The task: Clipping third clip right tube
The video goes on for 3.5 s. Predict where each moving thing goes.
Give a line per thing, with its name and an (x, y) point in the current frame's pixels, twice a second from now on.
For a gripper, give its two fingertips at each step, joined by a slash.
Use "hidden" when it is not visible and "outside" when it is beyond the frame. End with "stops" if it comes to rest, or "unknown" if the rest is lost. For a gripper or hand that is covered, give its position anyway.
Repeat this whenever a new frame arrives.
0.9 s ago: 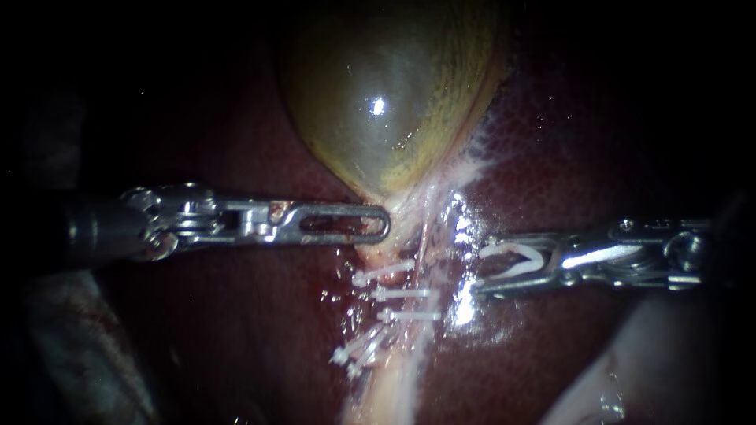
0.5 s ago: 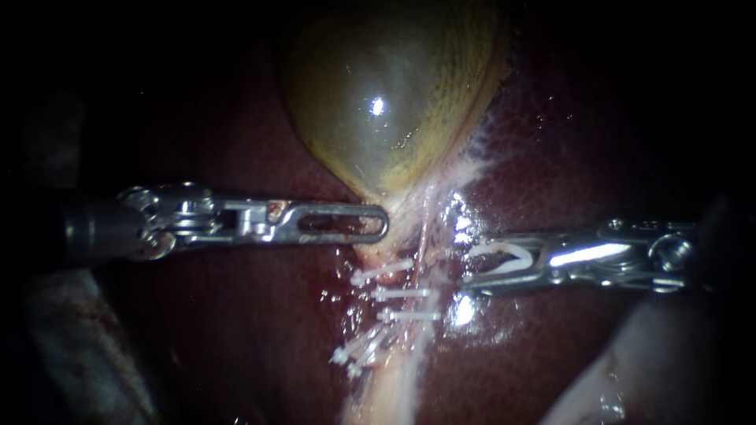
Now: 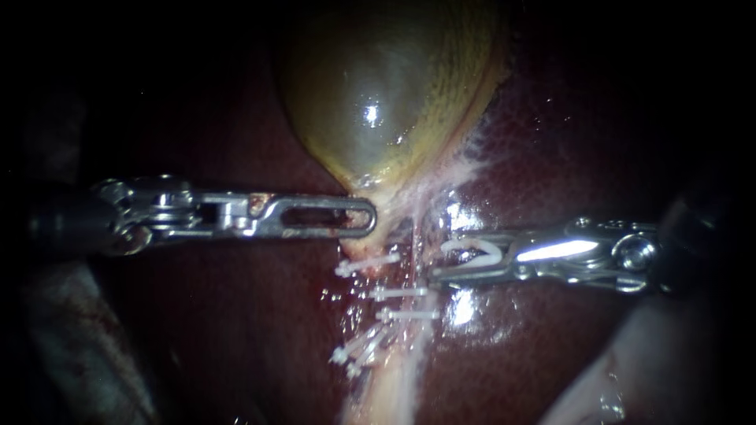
white surgical clip: (467, 259) (443, 255) (432, 255) (425, 254) (417, 252) (410, 253) stops
right gripper: (438, 240)/(428, 279) (417, 236)/(405, 274) (407, 236)/(394, 273) (400, 236)/(387, 273) (393, 235)/(381, 271) (386, 243)/(378, 265) (382, 250)/(379, 261) (382, 251)/(379, 259)

